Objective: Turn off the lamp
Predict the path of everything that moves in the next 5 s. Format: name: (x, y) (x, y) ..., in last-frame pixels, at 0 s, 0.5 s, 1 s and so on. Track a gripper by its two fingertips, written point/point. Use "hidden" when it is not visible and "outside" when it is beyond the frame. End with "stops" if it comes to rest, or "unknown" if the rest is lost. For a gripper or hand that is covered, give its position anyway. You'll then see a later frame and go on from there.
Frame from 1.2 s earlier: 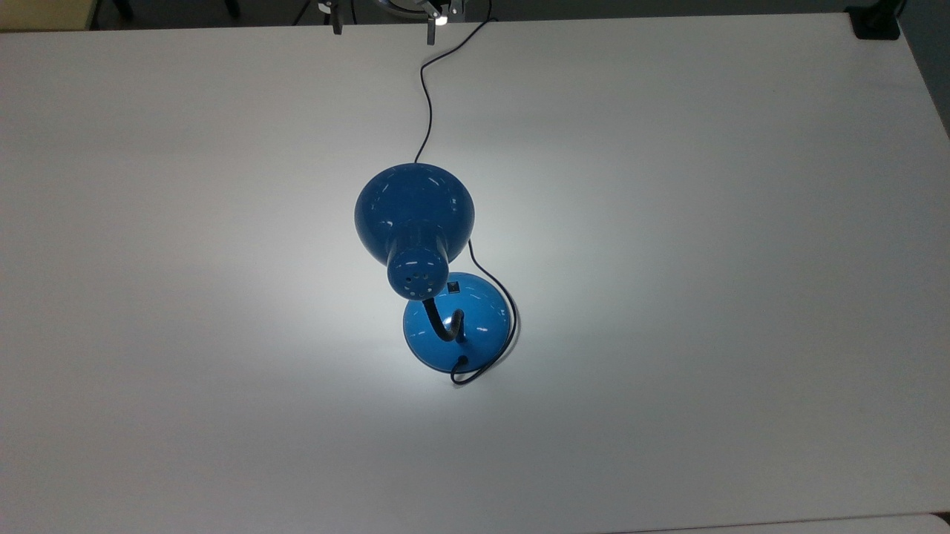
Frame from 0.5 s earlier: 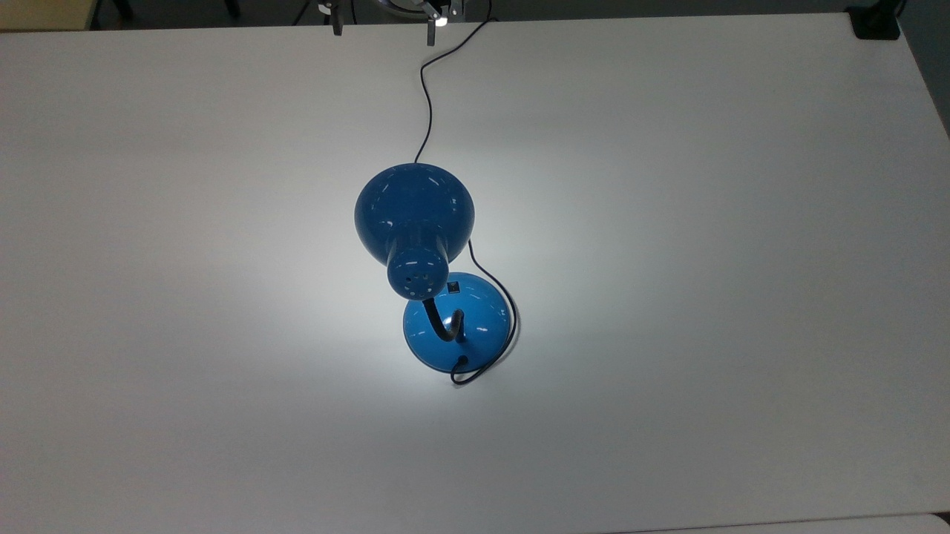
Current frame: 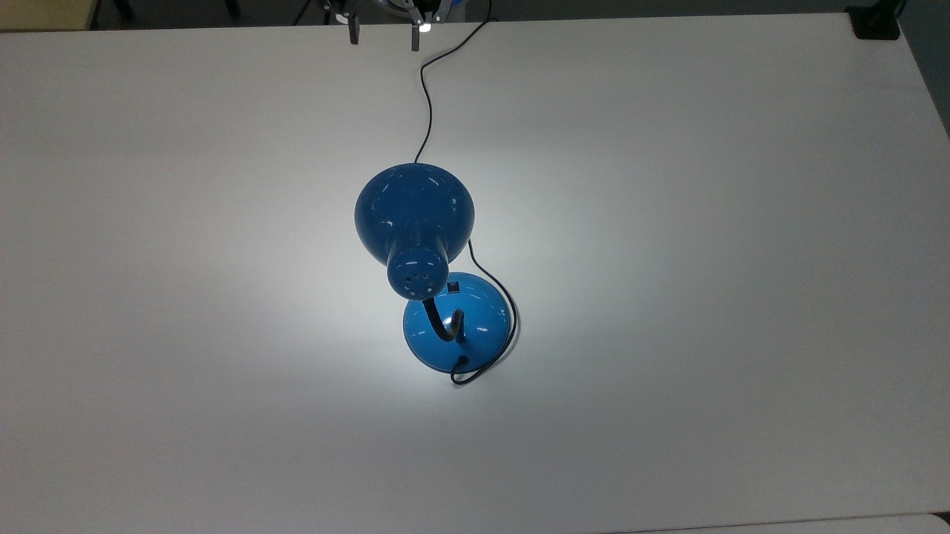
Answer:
robot gripper: (353, 42)/(416, 49) (382, 49)/(389, 49) (382, 53)/(389, 55) (393, 100)/(401, 100) (404, 143)/(410, 143) (429, 206)/(437, 206) (449, 249)/(457, 249) (456, 271)/(463, 271) (455, 285)/(462, 285) (449, 290)/(456, 290) (448, 289)/(455, 289)

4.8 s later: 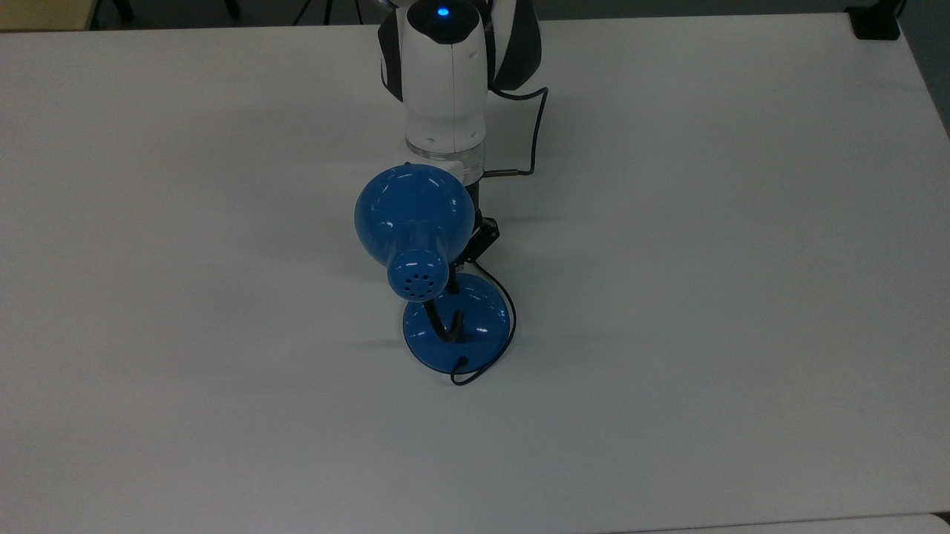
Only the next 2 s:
robot gripper: (448, 291)/(456, 291) (444, 276)/(450, 276) (418, 204)/(426, 204) (399, 98)/(428, 101) (362, 42)/(454, 49)

